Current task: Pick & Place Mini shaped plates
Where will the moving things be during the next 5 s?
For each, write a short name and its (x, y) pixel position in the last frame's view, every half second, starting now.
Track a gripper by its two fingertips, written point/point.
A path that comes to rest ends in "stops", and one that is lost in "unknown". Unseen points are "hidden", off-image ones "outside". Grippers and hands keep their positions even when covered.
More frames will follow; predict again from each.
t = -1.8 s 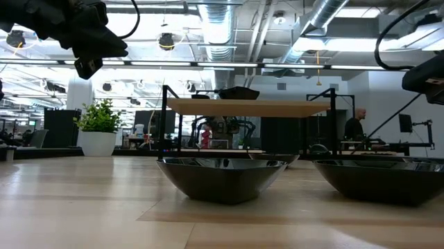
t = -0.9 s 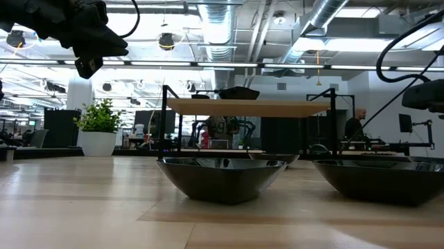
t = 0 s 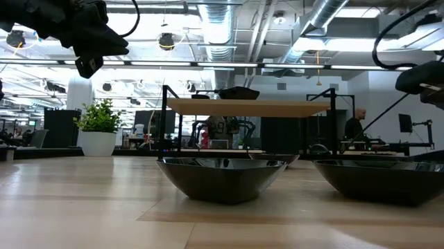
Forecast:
small black plate: (434, 160) (379, 79) (334, 27) (318, 14) (296, 59) (286, 91) (284, 100) (285, 100) stops
robot's left gripper: (128, 53)/(127, 46) (129, 52)/(128, 46) (129, 51)/(128, 45) (129, 50)/(128, 44) (130, 48)/(129, 42) (131, 47)/(130, 41) (131, 46)/(130, 39) stops
robot's right gripper: outside (397, 94)/(397, 94) (345, 30)/(345, 30) (323, 15)/(323, 15) (303, 63)/(303, 63) (293, 94)/(293, 94) (292, 104)/(292, 104) (293, 100)/(294, 101) (292, 100)/(296, 102) (298, 101)/(302, 103) (301, 64)/(304, 67)

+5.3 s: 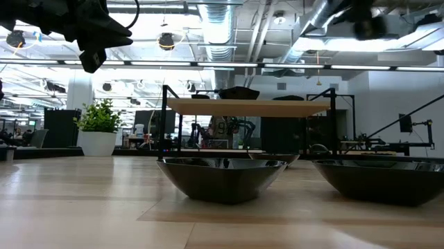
small black plate: hidden hidden hidden hidden hidden hidden hidden (440, 154) (411, 74) hidden hidden
robot's left gripper: (132, 43)/(131, 36) (132, 43)/(131, 36) (133, 42)/(132, 36) (133, 40)/(132, 34) (134, 39)/(133, 32) (134, 38)/(133, 31) (135, 37)/(133, 30) (135, 36)/(134, 29) stops
robot's right gripper: (328, 17)/(330, 23) (430, 19)/(435, 26) outside outside outside outside outside outside outside (341, 0)/(341, 0) outside

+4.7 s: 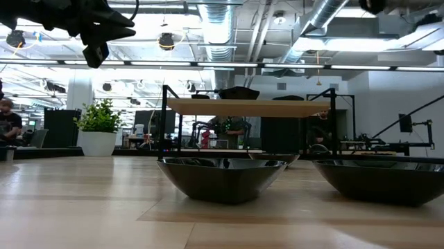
robot's left gripper: (136, 34)/(134, 27) (136, 32)/(135, 25) (137, 30)/(135, 23) (137, 28)/(136, 22) (137, 28)/(136, 21) (137, 28)/(136, 21) (137, 27)/(136, 20) (137, 27)/(136, 20) stops
robot's right gripper: outside (303, 5)/(303, 5) (287, 58)/(287, 58) (298, 80)/(298, 80) (300, 90)/(300, 90) (298, 90)/(298, 90) (299, 91)/(299, 91) (297, 91)/(297, 91) stops

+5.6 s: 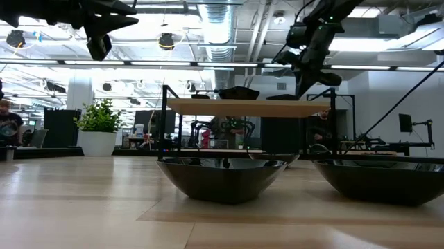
robot's left gripper: (139, 22)/(137, 14) (139, 21)/(137, 14) (139, 20)/(138, 13) (139, 20)/(138, 12) (139, 19)/(138, 12) (139, 19)/(138, 12) (139, 19)/(138, 12) (139, 18)/(138, 11) (139, 17)/(137, 10) (137, 11)/(135, 3) (137, 11)/(135, 3)
robot's right gripper: (294, 98)/(294, 98) (292, 97)/(295, 99) (301, 86)/(306, 89) (323, 44)/(328, 50) (324, 104)/(333, 108) (288, 138)/(305, 144) (284, 155)/(301, 160) (282, 154)/(298, 159) (280, 157)/(296, 163) (278, 158)/(294, 163) (283, 159)/(292, 162)

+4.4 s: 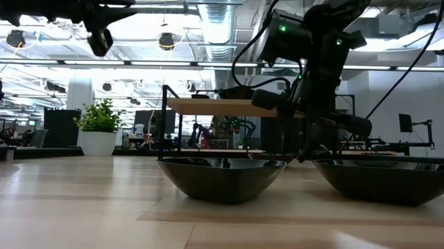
small black plate: (273, 160) (271, 160) (271, 160) (271, 160) (267, 96) (274, 46) (281, 54) (283, 81) (284, 94) (283, 97) (281, 97)
robot's right gripper: (278, 158)/(293, 163) (281, 158)/(291, 162) (288, 160)/(288, 160) (288, 159)/(288, 159) (278, 112)/(278, 112) (288, 36)/(288, 36) (297, 52)/(297, 52) (294, 83)/(294, 83) (297, 91)/(297, 91) (292, 100)/(293, 101) (291, 88)/(294, 90)

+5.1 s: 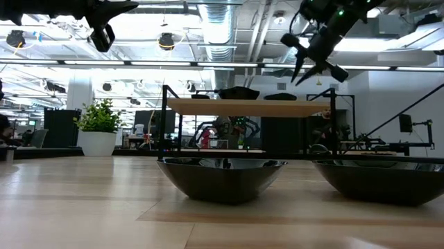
small black plate: (385, 181) (385, 181) (385, 181) (386, 179) (387, 178) (388, 179) (388, 180) (380, 179) (379, 149) (331, 30) (299, 9)
robot's left gripper: (138, 5)/outside (138, 5)/outside (138, 5)/outside outside outside stops
robot's right gripper: (289, 82)/(292, 84) (298, 23)/(300, 28) outside/(391, 4) (436, 96)/(438, 103) (414, 153)/(418, 163) (383, 155)/(389, 165) (372, 155)/(377, 162) (374, 158)/(374, 159) (383, 140)/(383, 140) (344, 18)/(344, 18) (303, 5)/(303, 5)

